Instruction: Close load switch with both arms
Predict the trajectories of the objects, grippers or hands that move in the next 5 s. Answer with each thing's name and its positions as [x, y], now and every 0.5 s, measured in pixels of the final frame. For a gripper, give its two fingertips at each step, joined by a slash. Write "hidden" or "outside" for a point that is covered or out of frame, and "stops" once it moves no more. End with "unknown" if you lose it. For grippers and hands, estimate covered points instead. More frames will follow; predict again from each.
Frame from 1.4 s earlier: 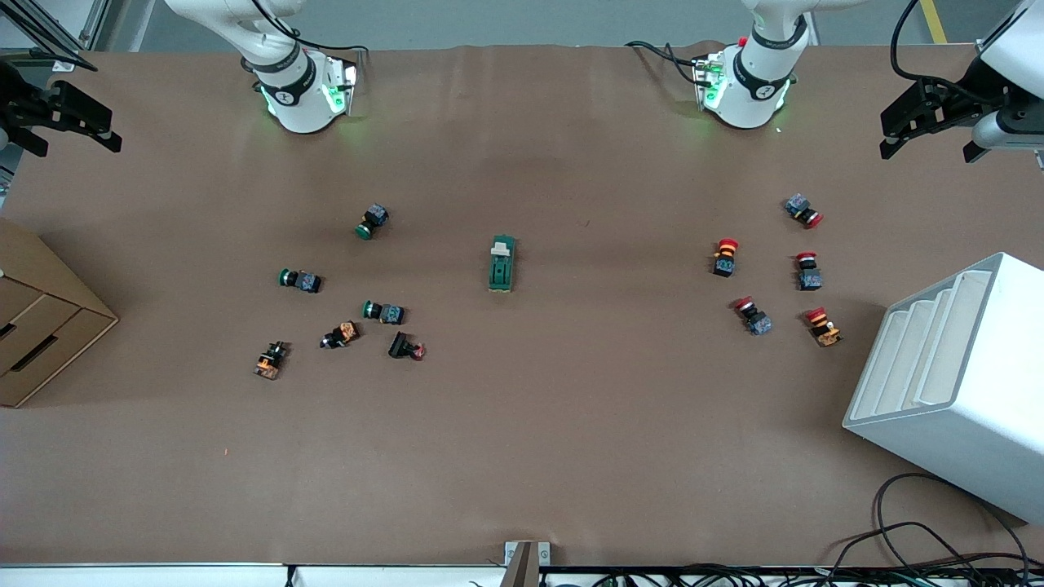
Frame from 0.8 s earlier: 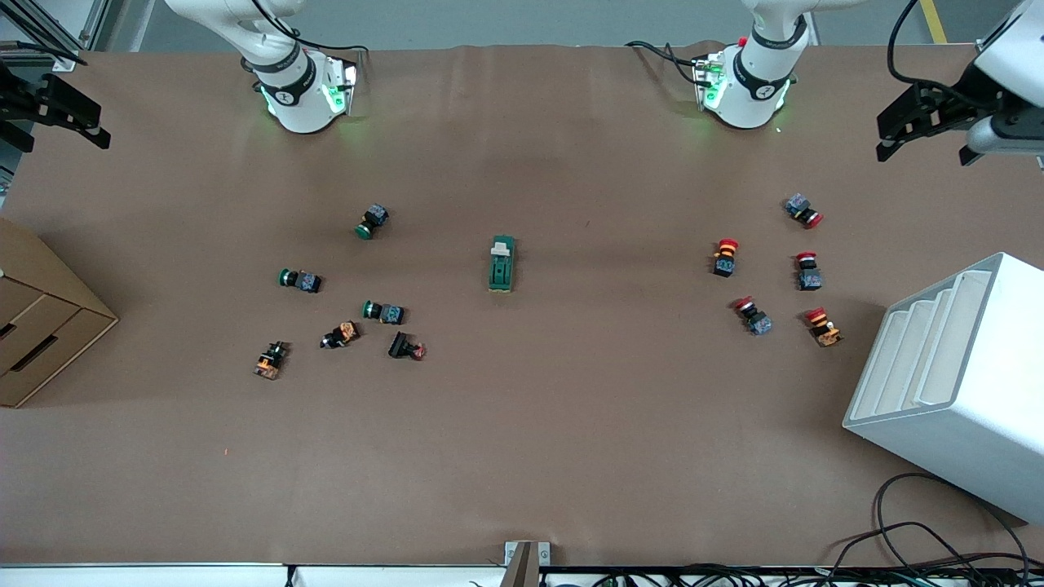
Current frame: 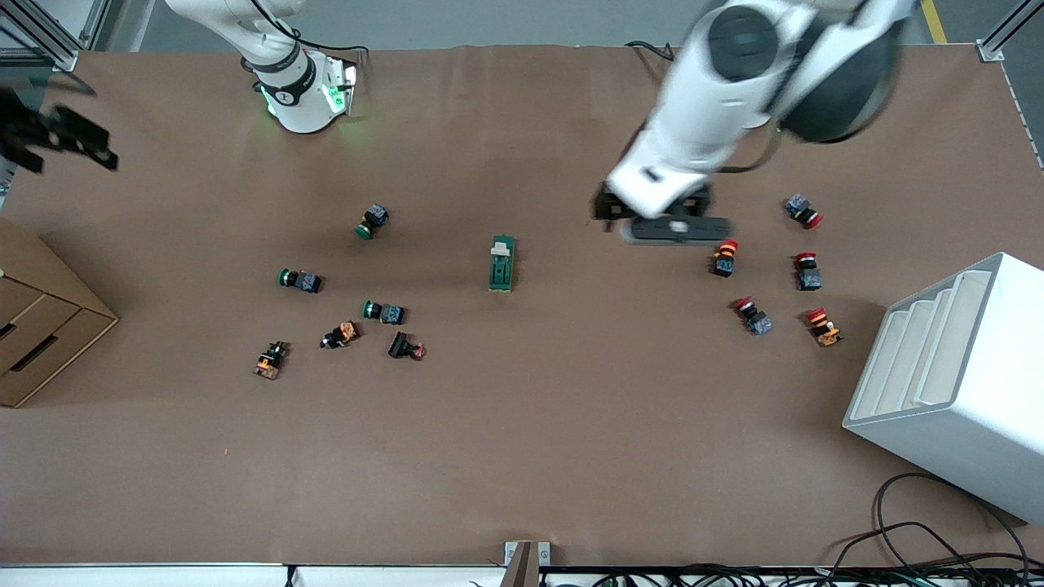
robot's left gripper: [607, 227]/[665, 227] [503, 226]/[550, 217] [472, 223]/[513, 216] [484, 227]/[524, 226] [485, 239]/[524, 241] [490, 244]/[529, 246] stops
robot's right gripper: [46, 168]/[115, 165] [82, 249]/[143, 249] [144, 243]/[193, 268] [312, 249]/[341, 294] [422, 270]/[434, 317] [477, 262]/[481, 302] [497, 239]/[501, 277] [498, 238]/[503, 274] [500, 248]/[504, 283] [500, 263]/[502, 299] [501, 278]/[502, 315]

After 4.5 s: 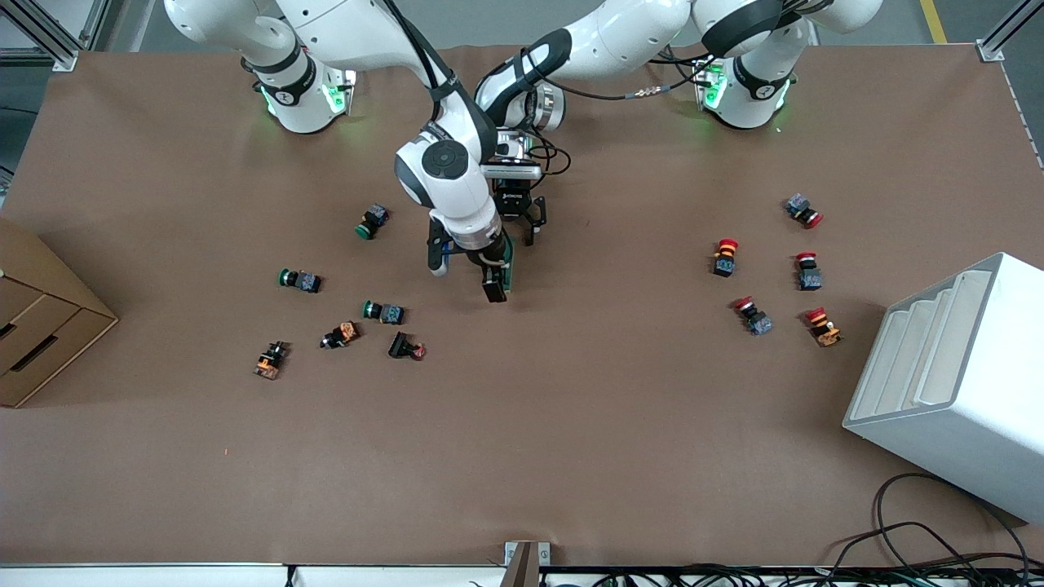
robot's left gripper: [491, 244]/[531, 246] [492, 245]/[532, 247] [493, 246]/[532, 247] [493, 247]/[532, 248] [493, 247]/[532, 248] [494, 237]/[534, 232] [481, 220]/[526, 209] [563, 275]/[618, 258] [712, 273]/[780, 261] [844, 221]/[918, 221] [855, 173]/[927, 174]
robot's right gripper: [500, 264]/[502, 300] [501, 278]/[502, 315] [500, 278]/[502, 315] [450, 296]/[459, 339] [345, 305]/[371, 346] [211, 304]/[257, 325] [69, 280]/[125, 284] [68, 268]/[127, 268] [72, 231]/[133, 228] [54, 220]/[120, 219] [44, 199]/[113, 197]

